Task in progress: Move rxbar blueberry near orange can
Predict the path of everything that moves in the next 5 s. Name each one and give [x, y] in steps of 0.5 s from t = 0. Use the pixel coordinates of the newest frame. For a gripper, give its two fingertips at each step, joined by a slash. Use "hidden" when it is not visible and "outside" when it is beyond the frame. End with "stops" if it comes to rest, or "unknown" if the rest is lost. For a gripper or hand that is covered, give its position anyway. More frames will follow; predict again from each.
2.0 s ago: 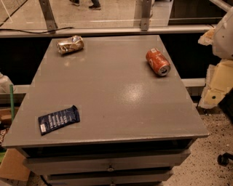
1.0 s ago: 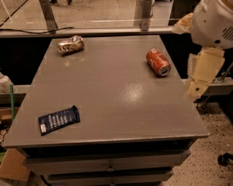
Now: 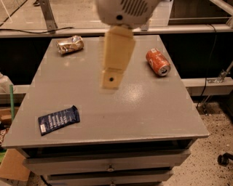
robot gripper with yellow fingers: [108, 92]/[106, 20] [93, 114]/[91, 46] [94, 133]/[91, 71] [88, 133]/[86, 73] [85, 133]/[83, 73] [81, 133]/[76, 76] [74, 132]/[70, 77] [70, 136]/[69, 84] [71, 140]/[71, 92] [69, 136]/[69, 98] [67, 132]/[67, 105]

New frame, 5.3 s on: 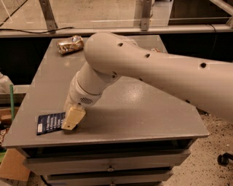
dark blue rxbar blueberry bar: [57, 122] [66, 110] [74, 97] [78, 91] [90, 69] [96, 55] [96, 45] [93, 44] [89, 43] [87, 44] [88, 48]
robot gripper with yellow fingers: [66, 129]/[66, 110] [74, 118]/[76, 98] [82, 106]/[85, 86] [86, 100]/[89, 80] [98, 78]/[102, 61] [103, 64]/[107, 49] [101, 53]/[105, 40] [97, 51]/[101, 39] [93, 50]/[97, 38] [91, 50]/[95, 39] [92, 53]/[96, 42]

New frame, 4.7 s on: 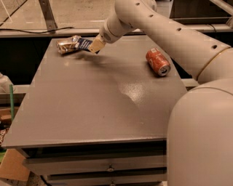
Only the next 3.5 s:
dark blue rxbar blueberry bar: [88, 45] [88, 49] [87, 52] [90, 55] [91, 57] stops
robot gripper with yellow fingers: [91, 51]/[95, 40] [92, 54]/[96, 43] [91, 57]/[95, 46] [92, 59]/[96, 46] [91, 64]/[101, 43] [92, 69]/[107, 39] [96, 70]/[113, 40] [105, 71]/[124, 39]

